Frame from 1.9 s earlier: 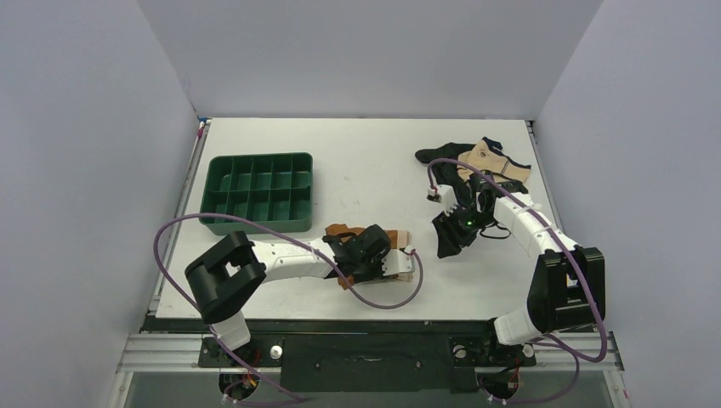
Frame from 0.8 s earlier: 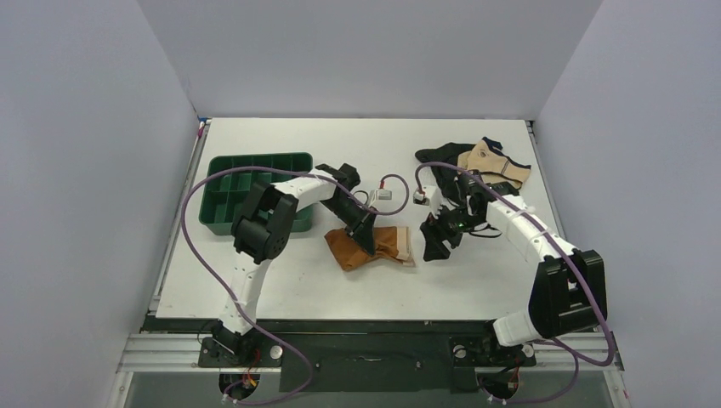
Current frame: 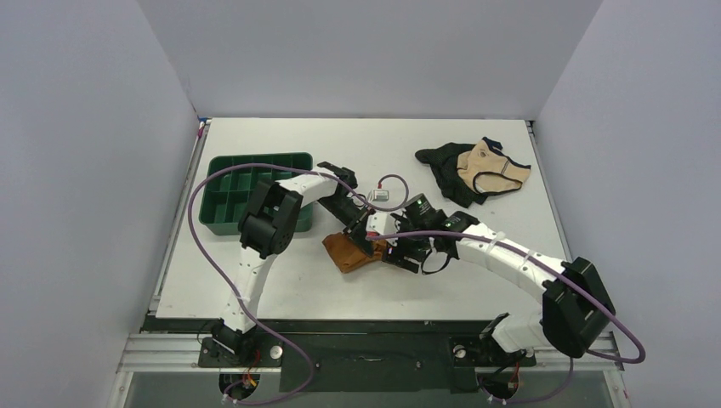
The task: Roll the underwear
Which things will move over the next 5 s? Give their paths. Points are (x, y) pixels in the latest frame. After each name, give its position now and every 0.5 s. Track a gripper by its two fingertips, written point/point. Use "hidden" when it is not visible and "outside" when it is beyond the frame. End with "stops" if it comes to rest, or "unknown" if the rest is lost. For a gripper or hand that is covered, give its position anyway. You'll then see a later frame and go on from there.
brown underwear with cream waistband: (366, 248) (365, 250) (364, 252) (365, 253) (370, 256) (375, 259) (380, 255) (382, 245) (381, 241) stops
robot's left gripper: (373, 255)/(373, 255) (373, 255)/(373, 255) (373, 255)/(373, 255) (368, 258)/(370, 258) (361, 247)/(368, 254) (331, 244)/(345, 260) (338, 232)/(356, 258) (363, 236)/(380, 266) (373, 230)/(391, 258) (367, 228)/(383, 255) (360, 234)/(371, 255)
robot's right gripper: (398, 265)/(402, 241) (396, 270)/(399, 247) (398, 260)/(399, 254) (403, 266)/(403, 263) (408, 272)/(409, 269) (408, 271)/(408, 269) (405, 256)/(406, 254) stops

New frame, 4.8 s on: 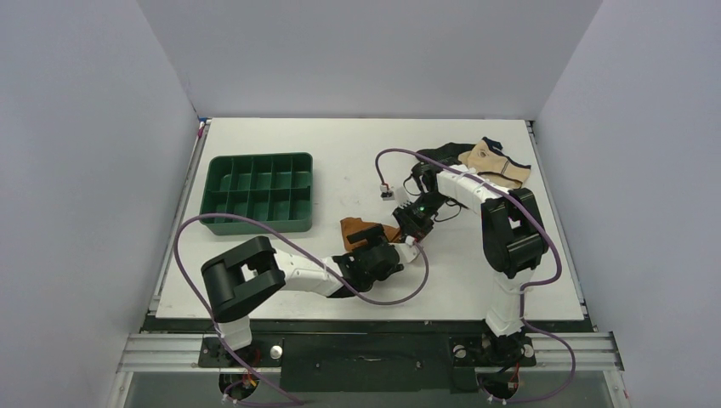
brown underwear with cream waistband: (381, 239) (381, 239) (382, 243) (385, 258) (386, 264) (386, 263) (385, 255) (385, 250) (385, 248) stops
robot's left gripper: (363, 231)/(376, 256) (358, 241)/(365, 255) (364, 257)/(364, 259) (360, 266)/(360, 267) (356, 274)/(356, 276) (353, 268)/(353, 273) (350, 259)/(352, 268) (353, 248)/(356, 255) (360, 241)/(361, 243) (356, 237)/(357, 240) (353, 237)/(355, 240)
robot's right gripper: (406, 252)/(407, 251) (406, 252)/(407, 251) (407, 254)/(408, 253) (412, 273)/(413, 272) (415, 279)/(415, 277) (413, 274)/(413, 272) (412, 268)/(414, 264) (415, 260)/(416, 258) (416, 260)/(417, 259) (418, 257)/(419, 256) (416, 253)/(419, 251)

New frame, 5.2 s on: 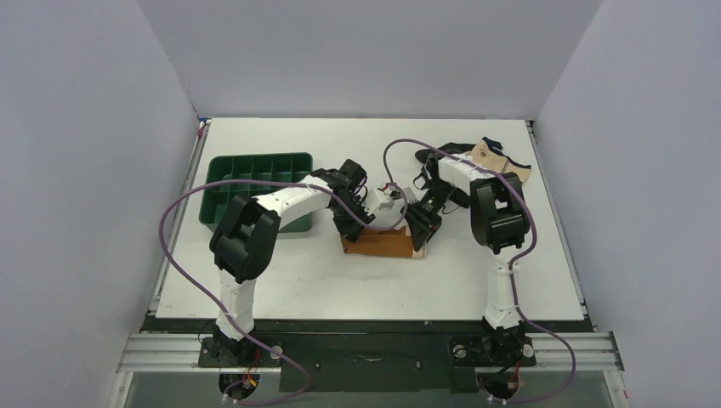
robot's right gripper: (416, 250)/(420, 247) (415, 246)/(420, 245) (414, 243)/(419, 241) (412, 241)/(415, 240) (408, 232)/(410, 232) (413, 229)/(414, 229) (417, 230)/(419, 230) (427, 224)/(432, 224) (435, 236)/(439, 233) (422, 239)/(428, 233) (417, 241)/(422, 235)

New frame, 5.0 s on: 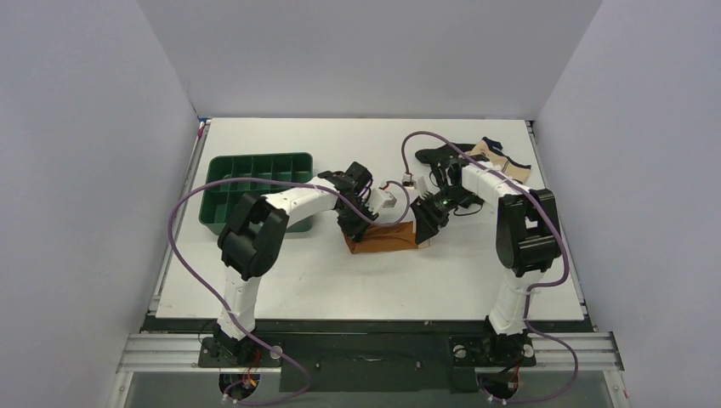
brown underwear with cream waistband: (386, 237) (387, 236) (387, 235) (386, 232) (382, 229) (381, 229) (380, 229) (380, 229) (380, 229) (377, 229) (374, 228)
robot's left gripper: (358, 241)/(359, 242) (359, 241)/(360, 243) (359, 242)/(360, 244) (358, 239)/(362, 245) (350, 230)/(358, 239) (351, 223)/(359, 232) (353, 228)/(360, 235) (357, 232)/(358, 233) (358, 224)/(359, 225) (351, 218)/(352, 219) (344, 225)/(349, 230)
robot's right gripper: (417, 242)/(421, 236) (417, 233)/(418, 232) (420, 231)/(421, 230) (419, 227)/(423, 225) (417, 228)/(420, 226) (416, 228)/(418, 227) (416, 228)/(418, 227) (416, 228)/(419, 227) (417, 228)/(419, 227) (419, 226)/(422, 224) (415, 219)/(421, 216)

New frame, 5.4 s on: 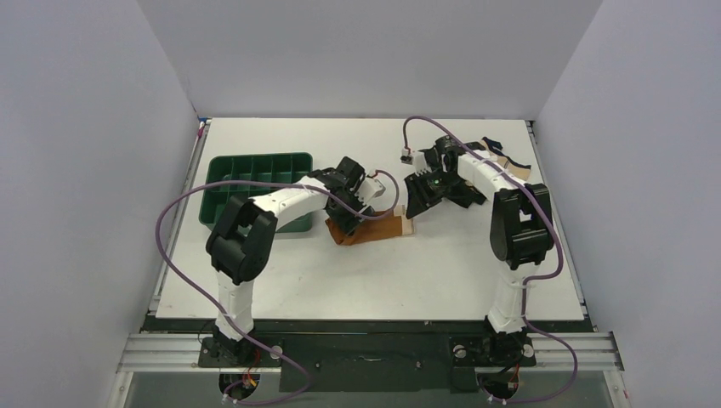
brown underwear with cream waistband: (371, 228) (371, 228) (371, 228) (378, 229) (386, 230) (387, 230) (389, 230) (390, 230) (390, 231) (390, 231) (389, 237)
robot's left gripper: (338, 216)/(351, 232) (339, 206)/(354, 224) (357, 223)/(369, 240) (358, 228)/(370, 244) (361, 236)/(370, 253) (368, 235)/(374, 254) (362, 241)/(371, 259) (361, 241)/(369, 260) (357, 223)/(366, 246) (350, 223)/(361, 247) (339, 217)/(351, 242)
robot's right gripper: (407, 217)/(412, 214) (394, 221)/(398, 218) (393, 221)/(398, 219) (403, 224)/(408, 222) (408, 227)/(414, 225) (410, 227)/(416, 224) (412, 227)/(417, 225) (413, 232)/(421, 227) (417, 210)/(425, 205) (417, 221)/(424, 216) (424, 256)/(431, 250)

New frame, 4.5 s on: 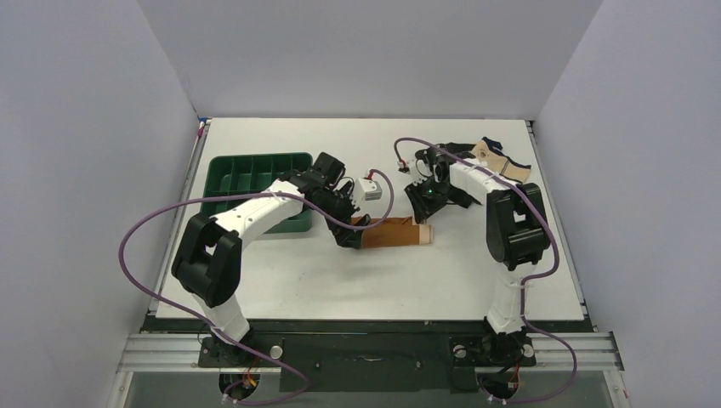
brown underwear with cream waistband: (390, 231) (389, 238) (389, 244) (392, 241) (396, 237) (400, 234) (404, 230) stops
robot's left gripper: (350, 223)/(361, 246) (338, 217)/(350, 242) (320, 213)/(335, 237) (306, 209)/(325, 233) (292, 208)/(313, 230) (290, 205)/(312, 227) (303, 205)/(324, 225) (318, 203)/(338, 222) (292, 202)/(315, 222) (288, 202)/(311, 222) (286, 201)/(310, 221)
robot's right gripper: (418, 222)/(424, 218) (423, 258)/(430, 251) (415, 236)/(423, 226) (389, 230)/(395, 221) (367, 234)/(372, 227) (386, 212)/(395, 208) (404, 202)/(418, 195) (423, 231)/(436, 215) (407, 262)/(410, 240) (413, 267)/(413, 247) (414, 262)/(413, 250)

